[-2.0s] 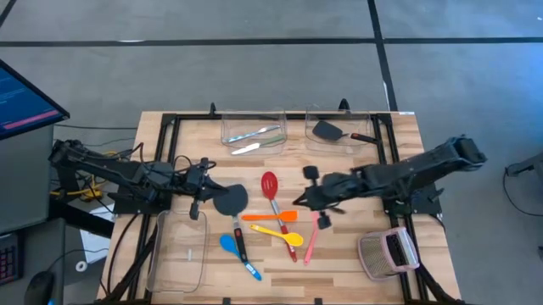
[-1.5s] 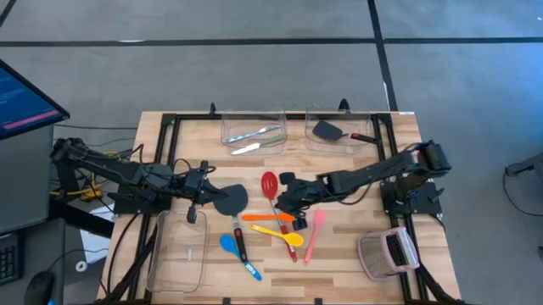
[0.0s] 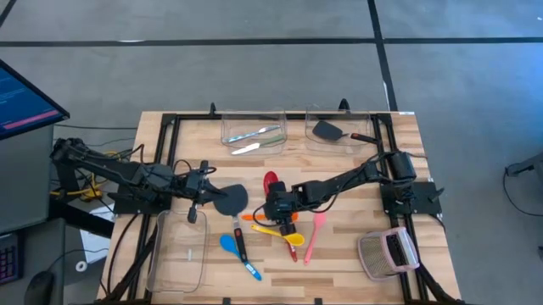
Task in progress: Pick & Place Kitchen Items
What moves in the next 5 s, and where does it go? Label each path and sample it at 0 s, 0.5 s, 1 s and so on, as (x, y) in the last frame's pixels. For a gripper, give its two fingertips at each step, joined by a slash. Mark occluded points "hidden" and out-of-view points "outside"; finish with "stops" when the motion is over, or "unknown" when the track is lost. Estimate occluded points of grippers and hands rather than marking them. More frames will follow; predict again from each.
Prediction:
orange spatula: (271, 217) (271, 217) (271, 217) (269, 217) (269, 214) (270, 209) (287, 191) (303, 170) (318, 149) (327, 136) (328, 129)
robot's right gripper: (271, 218)/(269, 209) (274, 221)/(273, 213) (275, 220)/(274, 212) (272, 222)/(271, 215) (271, 215)/(271, 214) (271, 210)/(271, 209) (289, 192)/(289, 190) (306, 168)/(307, 166) (322, 150)/(323, 149) (326, 136)/(326, 135) (329, 129)/(330, 128)

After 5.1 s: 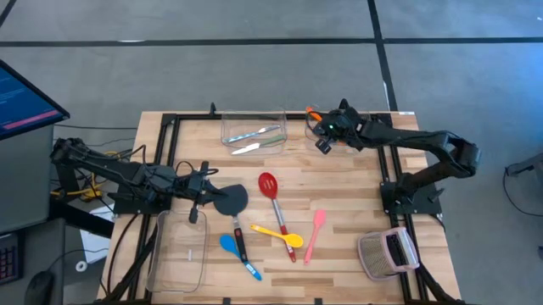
robot's left gripper: (229, 197)/(229, 197) (229, 197)/(229, 197) (229, 197)/(229, 197) (229, 197)/(229, 197) (229, 197)/(229, 197) (229, 197)/(229, 197) (229, 197)/(229, 197) (229, 197)/(229, 197) (229, 197)/(229, 197) (228, 201)/(228, 201) (248, 219)/(248, 219)
robot's right gripper: (327, 128)/(328, 127) (328, 125)/(329, 125) (331, 123)/(332, 123) (326, 128)/(332, 123) (315, 127)/(319, 122) (315, 153)/(316, 152) (303, 199)/(303, 198) (292, 210)/(292, 210) (285, 215)/(285, 215) (280, 225)/(280, 225) (280, 215)/(280, 215)

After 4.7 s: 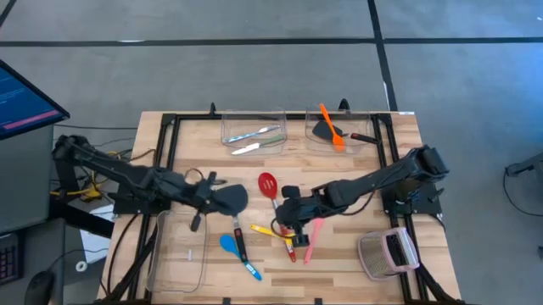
yellow spoon: (277, 235) (277, 235) (277, 235) (277, 235) (277, 235) (277, 235) (277, 236) (278, 236) (280, 227) (283, 219) (244, 215)
robot's left gripper: (232, 210)/(232, 210) (254, 221)/(254, 221) (263, 222)/(263, 222) (269, 227)/(269, 227) (277, 231)/(277, 231) (281, 229)/(280, 235) (281, 232)/(280, 238) (279, 232)/(278, 238) (278, 234)/(278, 235) (281, 220)/(281, 221) (238, 205)/(238, 206)
robot's right gripper: (279, 223)/(279, 223) (284, 210)/(284, 210) (305, 193)/(305, 193) (313, 190)/(313, 190) (314, 191)/(314, 191) (314, 191)/(314, 191) (313, 191)/(313, 191) stops

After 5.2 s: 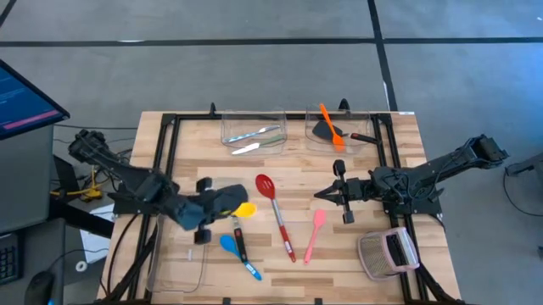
yellow spoon: (228, 213) (205, 233) (189, 244) (186, 245) (186, 244) (187, 243) (188, 245) stops
robot's left gripper: (226, 215)/(226, 215) (202, 239)/(203, 239) (189, 247)/(189, 248) (181, 246)/(182, 246) (183, 238)/(183, 238) (185, 241)/(186, 242) (184, 240)/(187, 244) (178, 245)/(178, 245) (191, 226)/(191, 226) (212, 210)/(212, 210) (229, 199)/(229, 200)

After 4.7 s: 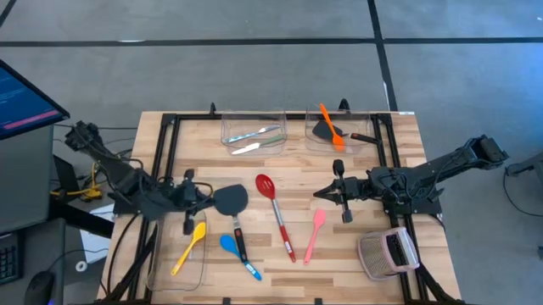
robot's left gripper: (219, 202)/(219, 202) (234, 201)/(234, 201) (248, 206)/(248, 206) (248, 204)/(248, 204) (248, 204)/(248, 204) (248, 204)/(248, 204) (250, 184)/(250, 184) (243, 184)/(243, 185) (229, 189)/(229, 189) stops
robot's right gripper: (313, 195)/(313, 195) (313, 194)/(313, 194) (313, 194)/(313, 194) (313, 194)/(313, 194) (313, 194)/(313, 194) (313, 194)/(313, 194) (312, 180)/(312, 180) (296, 179)/(296, 179) (277, 178)/(277, 178) (271, 186)/(274, 180) (269, 186)/(275, 177)

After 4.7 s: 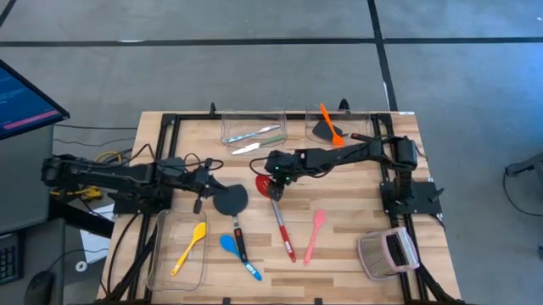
red slotted spoon: (277, 215) (281, 211) (284, 207) (287, 202) (276, 177) (266, 173) stops
robot's left gripper: (229, 191)/(229, 192) (230, 192)/(230, 192) (230, 192)/(230, 192) (230, 192)/(230, 192) (231, 189)/(231, 189) (233, 180)/(233, 180) (252, 175)/(251, 183) (271, 172)/(270, 184) (280, 174)/(280, 183) (280, 178)/(280, 179) (280, 179)/(280, 180)
robot's right gripper: (268, 186)/(273, 178) (268, 186)/(272, 178) (267, 186)/(269, 183) (265, 178)/(265, 178) (261, 151)/(261, 150) (255, 148)/(255, 147) stops

